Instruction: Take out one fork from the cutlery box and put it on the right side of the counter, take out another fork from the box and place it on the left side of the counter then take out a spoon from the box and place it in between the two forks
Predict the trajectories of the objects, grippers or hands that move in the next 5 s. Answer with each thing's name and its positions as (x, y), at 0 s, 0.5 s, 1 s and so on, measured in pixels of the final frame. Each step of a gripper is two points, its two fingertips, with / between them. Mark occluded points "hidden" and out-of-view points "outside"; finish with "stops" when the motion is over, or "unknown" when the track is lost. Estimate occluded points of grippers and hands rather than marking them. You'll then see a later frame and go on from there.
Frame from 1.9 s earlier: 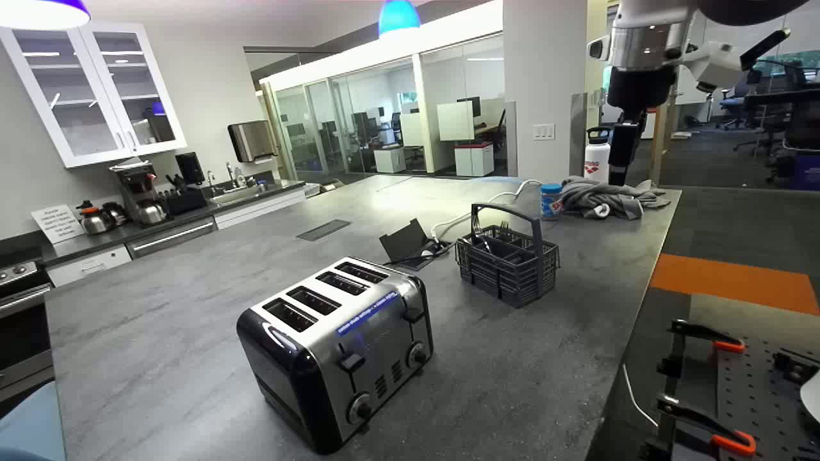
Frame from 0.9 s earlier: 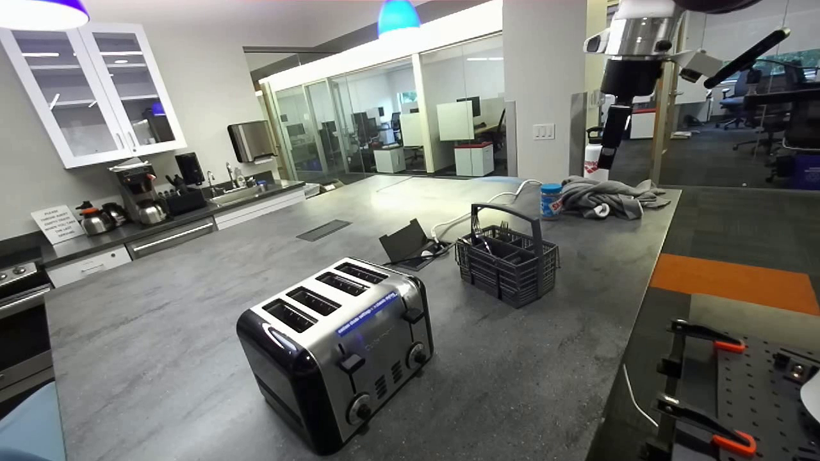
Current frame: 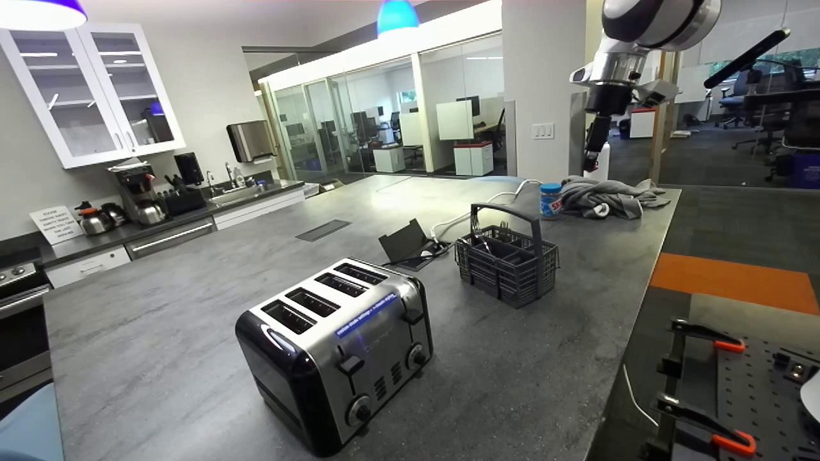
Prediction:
gripper: (586, 168)/(587, 171) (582, 168)/(589, 173) (576, 179)/(598, 188) (547, 197)/(569, 208) (542, 201)/(567, 212) (534, 200)/(564, 209) (522, 215)/(550, 222) (507, 218)/(534, 225) (496, 226)/(523, 233) (490, 234)/(513, 239) (496, 237)/(503, 239)

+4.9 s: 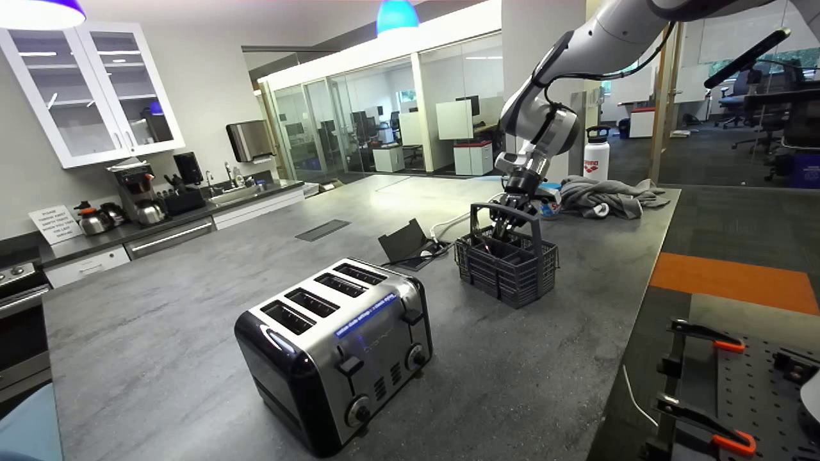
silver fork: (502, 247) (497, 244) (501, 232) (504, 234) (507, 236) (510, 238) (510, 229) (508, 212) (505, 182) (514, 182) (544, 185)
gripper: (495, 237)/(504, 239) (499, 230)/(500, 231) (502, 214)/(503, 215) (506, 221)/(507, 222) (507, 227)/(508, 228) (513, 222)/(514, 222) (511, 221)/(512, 221) (507, 199)/(508, 199) (506, 161)/(507, 161) (507, 164)/(507, 165) (524, 172)/(524, 172)

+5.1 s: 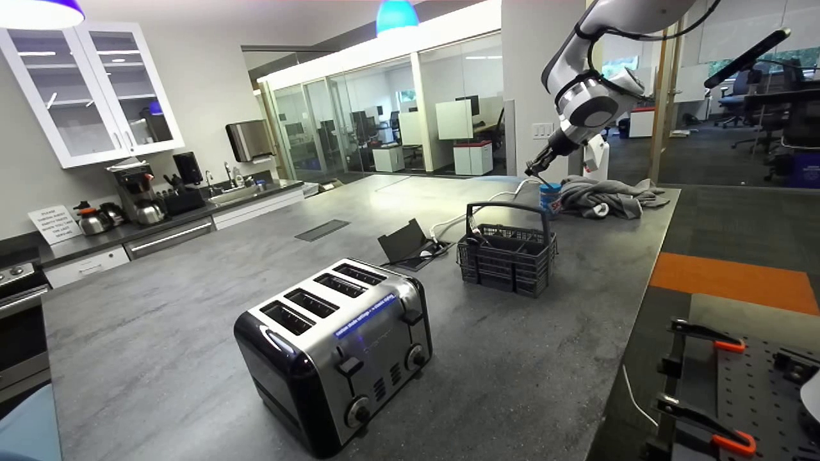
silver fork: (548, 186) (579, 207) (589, 222) (594, 231) stops
gripper: (528, 173)/(528, 173) (562, 192)/(561, 193) (574, 218)/(574, 219) (571, 217)/(568, 221) (563, 209)/(552, 223) (545, 183)/(534, 198) (521, 155)/(516, 171) (491, 142)/(494, 161) (474, 158)/(487, 181) (472, 173)/(493, 196) (475, 188)/(505, 207)

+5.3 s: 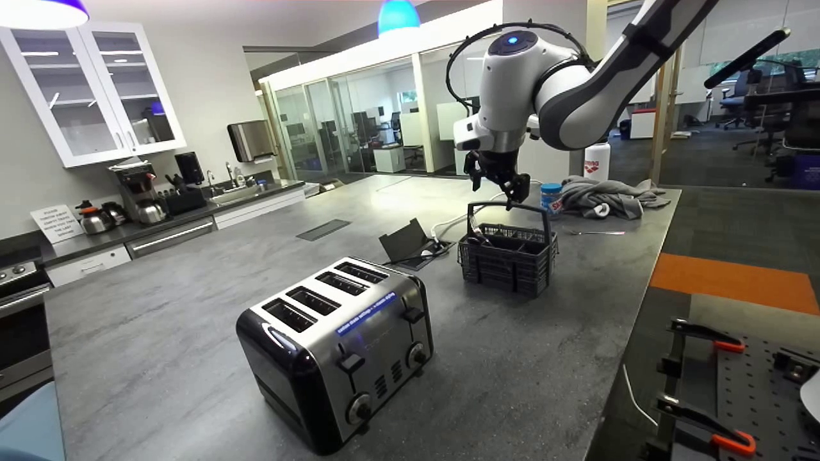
gripper: (476, 189)/(508, 207) (475, 195)/(507, 212) (464, 202)/(496, 217) (460, 210)/(493, 219) (458, 223)/(490, 230) (462, 224)/(493, 229) (461, 225)/(493, 228) (464, 226)/(495, 229) (468, 225)/(499, 227) (473, 225)/(497, 225) (481, 225)/(487, 225)

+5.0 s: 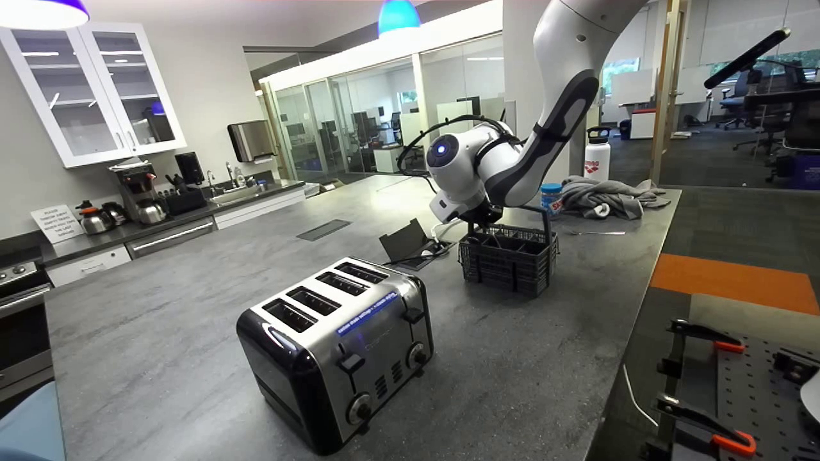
dark gray cutlery basket: (507, 255) (499, 255) (499, 258) (500, 261) (500, 264) (500, 266) (499, 266) (499, 268) (500, 270) stops
silver fork: (489, 245) (488, 242) (488, 244) (488, 246) (486, 248) (483, 250) (477, 251) (477, 253) (477, 255) (478, 257) (482, 258)
gripper: (481, 225)/(487, 225) (479, 221)/(481, 221) (476, 222)/(477, 222) (478, 227)/(479, 227) (476, 232)/(478, 232) (472, 233)/(473, 233) (466, 228)/(467, 228) (465, 232)/(466, 232) (464, 236)/(465, 236) stops

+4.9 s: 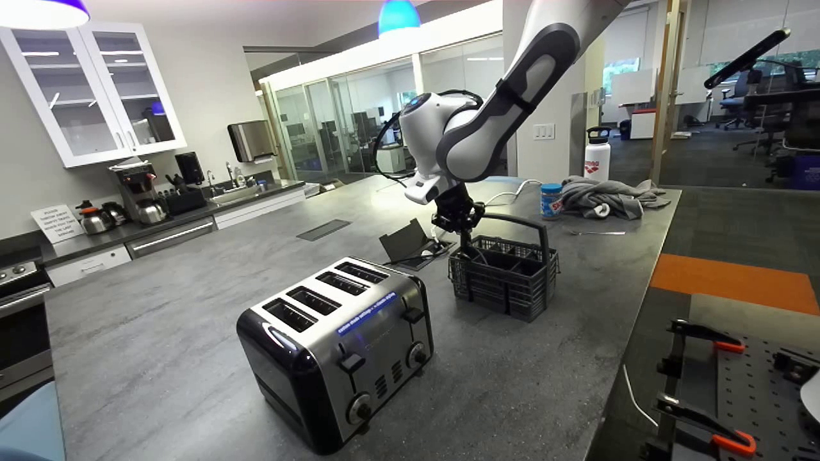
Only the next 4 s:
dark gray cutlery basket: (505, 271) (508, 269) (512, 264) (513, 262) (508, 262) (503, 262) (501, 262) (488, 261) (485, 261)
silver fork: (482, 259) (486, 257) (491, 255) (491, 254) (484, 255) (479, 255) (478, 254) (466, 237) (461, 226)
gripper: (466, 239)/(468, 239) (470, 236)/(471, 236) (475, 237)/(476, 236) (474, 237)/(475, 236) (469, 243)/(470, 243) (465, 241)/(465, 241) (464, 241)/(465, 241) (453, 221)/(454, 221) (449, 202)/(450, 202)

